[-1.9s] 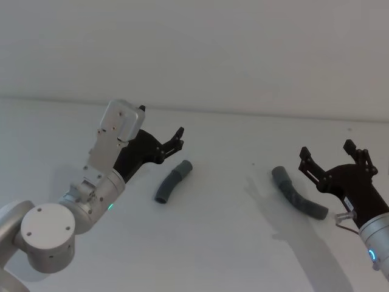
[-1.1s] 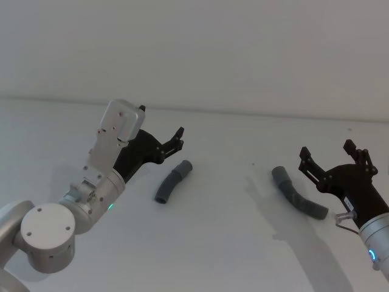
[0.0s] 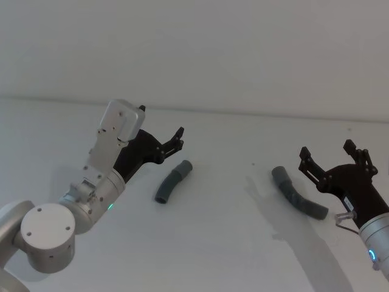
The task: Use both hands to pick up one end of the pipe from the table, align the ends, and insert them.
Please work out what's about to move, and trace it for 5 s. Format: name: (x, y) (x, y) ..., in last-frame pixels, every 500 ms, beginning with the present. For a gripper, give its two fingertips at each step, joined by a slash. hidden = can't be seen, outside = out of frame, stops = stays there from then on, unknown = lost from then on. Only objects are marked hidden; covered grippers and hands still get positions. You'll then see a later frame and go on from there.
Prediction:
robot's left gripper: (127, 108)/(165, 130) (127, 108)/(165, 130) (127, 107)/(165, 129) (137, 101)/(171, 125) (143, 109)/(175, 130) (143, 127)/(177, 143) (150, 149)/(184, 163) (138, 163)/(170, 179) (133, 164)/(163, 180) (137, 155)/(166, 172) (143, 161)/(171, 178)
robot's right gripper: (278, 149)/(318, 140) (278, 149)/(318, 140) (278, 149)/(318, 140) (270, 152)/(310, 138) (265, 160)/(301, 142) (262, 166)/(296, 148) (259, 176)/(291, 159) (258, 184)/(290, 167) (260, 188)/(292, 173) (262, 193)/(294, 179) (262, 197)/(294, 183)

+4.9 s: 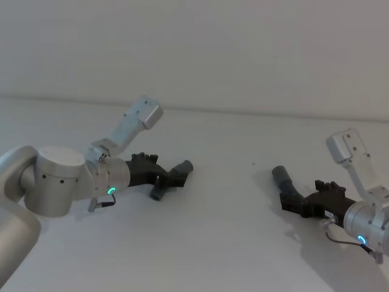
robot's left gripper: (142, 159)/(170, 176) (145, 167)/(173, 184) (146, 168)/(173, 186) (148, 170)/(172, 186) (150, 171)/(171, 186) (150, 171)/(174, 187) (148, 170)/(175, 188) (150, 171)/(171, 185) (151, 172)/(169, 185) (153, 173)/(168, 184) (154, 174)/(167, 183)
robot's right gripper: (262, 196)/(294, 182) (262, 199)/(293, 185) (263, 198)/(292, 186) (270, 195)/(284, 189) (277, 193)/(280, 192) stops

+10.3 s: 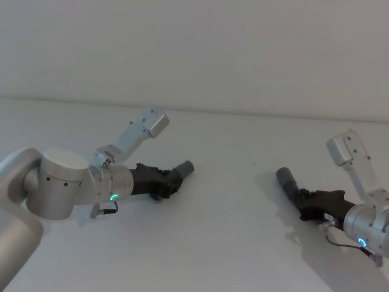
short gray corrugated pipe: (171, 179) (171, 179) (171, 179) (171, 179) (171, 179) (179, 162) (183, 149) (185, 139) (191, 126) (198, 113) (208, 103)
long gray corrugated pipe: (299, 197) (299, 197) (299, 197) (299, 197) (299, 197) (303, 185) (308, 167) (315, 145) (317, 134) (319, 124) (322, 122)
robot's left gripper: (156, 176)/(164, 182) (156, 176)/(164, 182) (156, 176)/(164, 182) (156, 176)/(164, 182) (156, 175)/(164, 181) (163, 158)/(171, 165) (169, 141)/(176, 150) (170, 133)/(175, 144) (172, 124)/(174, 136) (180, 108)/(180, 122) (197, 96)/(197, 109)
robot's right gripper: (277, 193)/(280, 192) (277, 193)/(280, 192) (277, 193)/(280, 192) (277, 193)/(280, 192) (277, 193)/(280, 192) (279, 183)/(282, 182) (286, 161)/(288, 159) (290, 141)/(293, 138) (292, 127)/(294, 124) (292, 120)/(294, 117) (297, 119)/(299, 116)

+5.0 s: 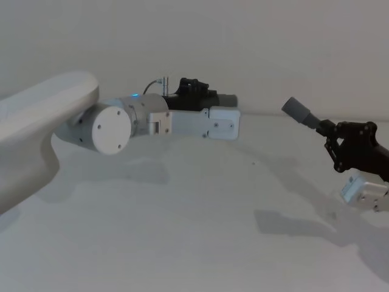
short gray corrugated pipe: (208, 103) (216, 101) (217, 101) stops
long gray corrugated pipe: (322, 122) (325, 119) (314, 115) (303, 112) (298, 108) (302, 107) (301, 108) (299, 107) (297, 106) stops
robot's left gripper: (197, 96)/(197, 109) (205, 94)/(204, 107) stops
robot's right gripper: (297, 119)/(299, 116) (300, 114)/(302, 110) (284, 114)/(285, 111) (270, 109)/(271, 106) (275, 104)/(275, 101) (278, 103)/(278, 100) (277, 103)/(277, 100) (276, 99)/(276, 96) (273, 100)/(273, 97) (269, 101)/(269, 98) (268, 100)/(268, 97)

